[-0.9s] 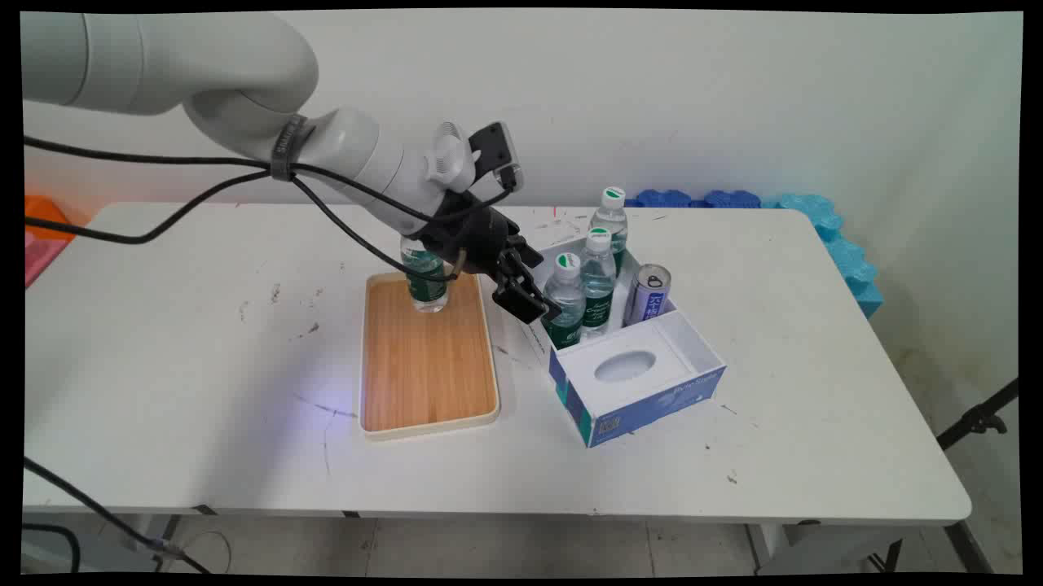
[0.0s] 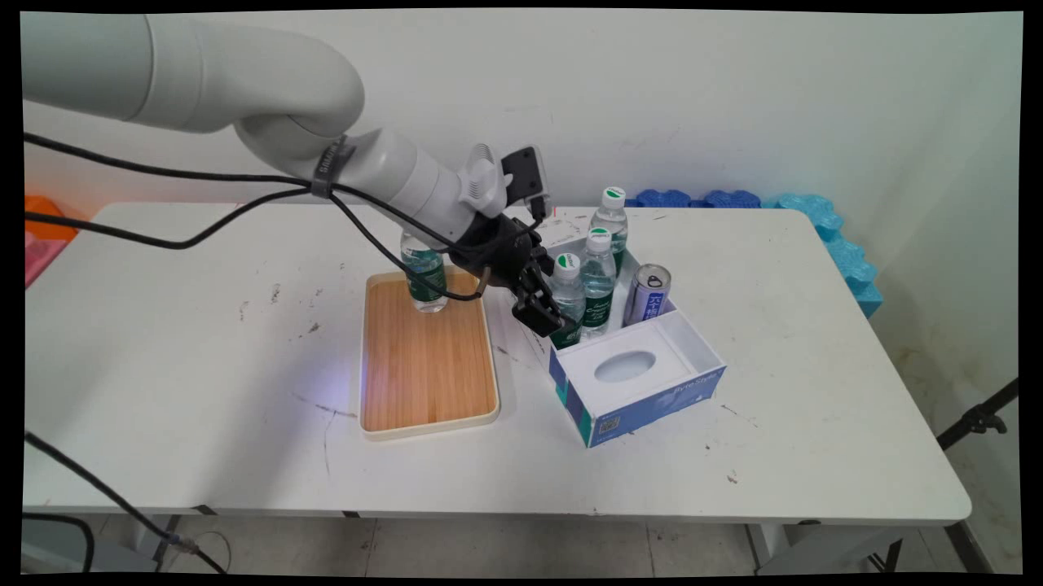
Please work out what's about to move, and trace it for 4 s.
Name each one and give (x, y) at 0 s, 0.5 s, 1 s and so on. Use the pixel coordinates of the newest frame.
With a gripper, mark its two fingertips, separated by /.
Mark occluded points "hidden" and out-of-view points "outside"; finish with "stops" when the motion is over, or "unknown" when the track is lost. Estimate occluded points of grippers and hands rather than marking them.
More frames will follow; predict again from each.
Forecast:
clear water bottle with green label: (564, 311) (567, 314) (567, 303) (548, 289) (516, 274) (484, 272) (462, 282) (449, 292) (437, 301)
black robot gripper: (572, 329)/(566, 285) (580, 323)/(575, 293) (583, 310)/(578, 283) (563, 295)/(558, 266) (530, 278)/(525, 249) (497, 276)/(492, 247) (474, 286)/(470, 257) (460, 297)/(455, 268) (447, 308)/(443, 278)

